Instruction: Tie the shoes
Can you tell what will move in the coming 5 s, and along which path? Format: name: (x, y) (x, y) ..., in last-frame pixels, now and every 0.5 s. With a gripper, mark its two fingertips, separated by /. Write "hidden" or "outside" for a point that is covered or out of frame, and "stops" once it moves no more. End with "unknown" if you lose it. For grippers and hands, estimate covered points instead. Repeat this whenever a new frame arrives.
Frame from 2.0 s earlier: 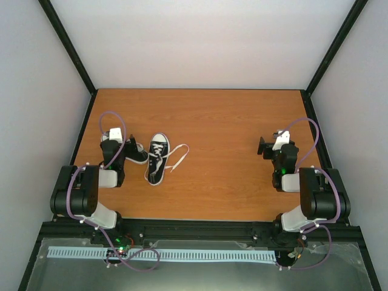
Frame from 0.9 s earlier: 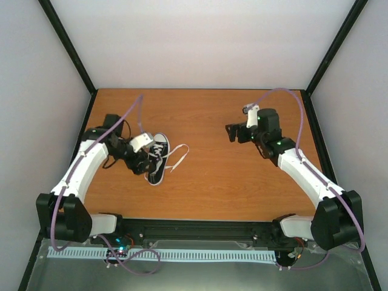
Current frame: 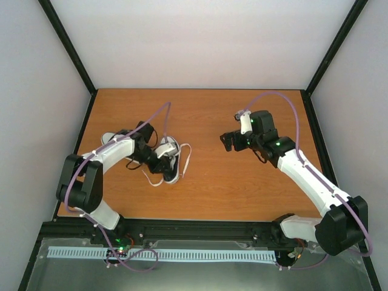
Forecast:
black sneaker with white laces: (171, 159) (181, 158) (191, 156) (192, 156) (190, 171) (182, 186) (187, 176) (196, 160) (202, 136) (185, 168) (179, 169)
robot's left gripper: (171, 172)/(172, 172) (193, 153)/(200, 159) (189, 122)/(199, 132) (185, 129)/(196, 136) (176, 148)/(183, 155) (168, 163)/(174, 170) (168, 161)/(174, 168) (168, 157)/(174, 163) (171, 177)/(173, 180) (165, 143)/(168, 160) (165, 164)/(166, 183)
robot's right gripper: (221, 138)/(241, 132) (214, 150)/(231, 142) (193, 179)/(209, 169) (190, 174)/(200, 169) (217, 157)/(228, 154) (197, 161)/(209, 152) (187, 210)/(195, 199) (216, 177)/(217, 176) (219, 142)/(219, 142) (208, 166)/(208, 165) (204, 158)/(201, 152)

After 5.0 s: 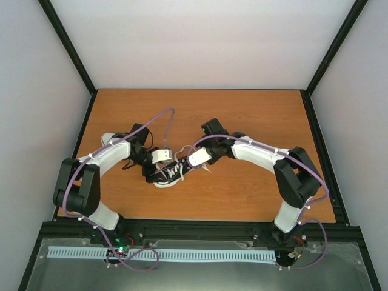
black sneaker with white laces: (179, 169) (179, 169) (179, 167) (179, 163) (179, 162) (179, 162) (180, 162) (185, 159) (184, 149) (182, 139) (189, 126)
robot's left gripper: (165, 163)/(166, 182) (161, 162)/(164, 178) (153, 171)/(156, 181) (172, 176)/(172, 187) (168, 164)/(170, 175) (163, 155)/(167, 167) (166, 158)/(166, 159) (171, 151)/(171, 151) (178, 132)/(178, 132) (178, 135)/(178, 135) (179, 115)/(179, 116)
robot's right gripper: (205, 157)/(197, 145) (196, 148)/(201, 129) (205, 167)/(212, 162) (201, 149)/(209, 144) (202, 155)/(210, 149) (183, 158)/(190, 153) (182, 155)/(183, 154) (191, 146)/(192, 146) (204, 131)/(205, 131) (209, 150)/(214, 145) (193, 171)/(196, 154)

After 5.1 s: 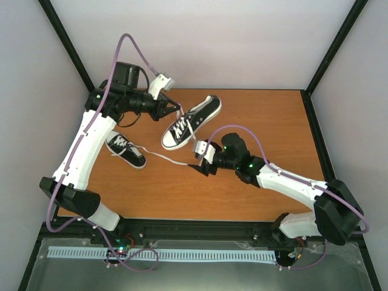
black sneaker with white laces: (191, 122) (177, 115) (177, 109) (178, 103) (189, 130) (201, 157) stops
robot's left gripper: (179, 107)/(179, 108) (178, 92)/(178, 92) (179, 82)/(179, 82) (177, 83)/(178, 83) (183, 128)/(183, 129) (195, 146)/(195, 146) (182, 139)/(187, 152) (168, 146)/(179, 155) (173, 145)/(177, 149) (169, 138)/(170, 138) (170, 126)/(170, 126)
robot's right gripper: (189, 165)/(194, 147) (195, 155)/(203, 136) (182, 150)/(192, 129) (187, 130)/(188, 130) (217, 138)/(217, 138) (232, 136)/(232, 136) (231, 142)/(231, 142) (231, 145)/(232, 145) (232, 145)/(232, 145) (227, 160)/(228, 159) (209, 142)/(218, 132)

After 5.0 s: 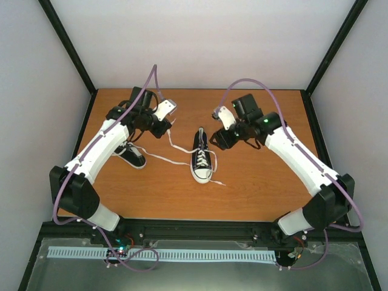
robot's left gripper: (170, 126)/(170, 126) (169, 128)/(169, 128) (169, 128)/(169, 128) (168, 129)/(169, 130) (171, 134)/(171, 134) (176, 148)/(176, 148) (178, 152)/(178, 152) (186, 142)/(186, 142) (190, 144)/(190, 144) (193, 144)/(193, 144) (187, 139)/(191, 153)
robot's right gripper: (211, 143)/(220, 135) (220, 190)/(214, 176) (219, 189)/(217, 178) (216, 183)/(216, 183) (213, 152)/(213, 152) (183, 126)/(183, 126) (179, 130)/(188, 128) (192, 136)/(195, 128) (198, 140)/(199, 133) (198, 141)/(198, 141) (212, 136)/(212, 136)

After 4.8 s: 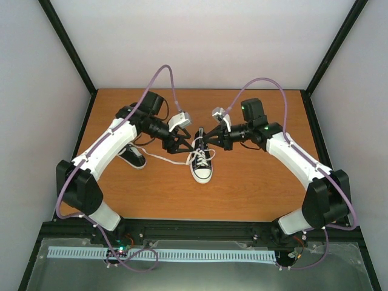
robot's left gripper: (190, 138)/(193, 150) (190, 145)/(193, 160) (195, 151)/(195, 168) (201, 153)/(200, 168) (201, 156)/(200, 164) (199, 155)/(199, 155) (198, 149)/(198, 150) (198, 149)/(198, 149) (198, 149)/(198, 150) (199, 147)/(199, 147) (199, 146)/(199, 146)
robot's right gripper: (203, 139)/(203, 139) (217, 135)/(218, 134) (227, 130)/(227, 130) (228, 128)/(228, 128) (228, 130)/(228, 130) (226, 131)/(227, 131) (219, 135)/(219, 135) (204, 148)/(204, 148) (211, 148)/(215, 146) (211, 153)/(214, 146) (199, 157)/(201, 148)

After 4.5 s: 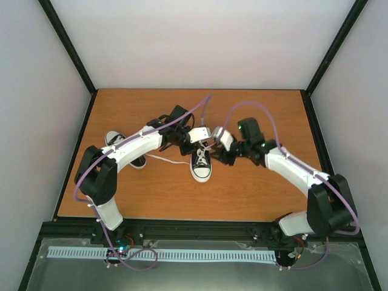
robot's left gripper: (199, 146)/(199, 147) (199, 145)/(199, 146) (200, 145)/(200, 145) (201, 145)/(201, 145) (200, 146)/(200, 146) (194, 138)/(196, 155) (180, 143)/(180, 158) (179, 147)/(179, 147) (155, 138)/(155, 138) (138, 152)/(138, 152) (135, 149)/(135, 149)
robot's right gripper: (209, 156)/(212, 148) (199, 156)/(201, 147) (201, 162)/(201, 155) (200, 158)/(201, 152) (201, 155)/(201, 155) (203, 170)/(203, 170) (208, 170)/(208, 170) (212, 165)/(212, 165) (241, 145)/(241, 145) (257, 149)/(258, 149) (260, 155)/(260, 155)

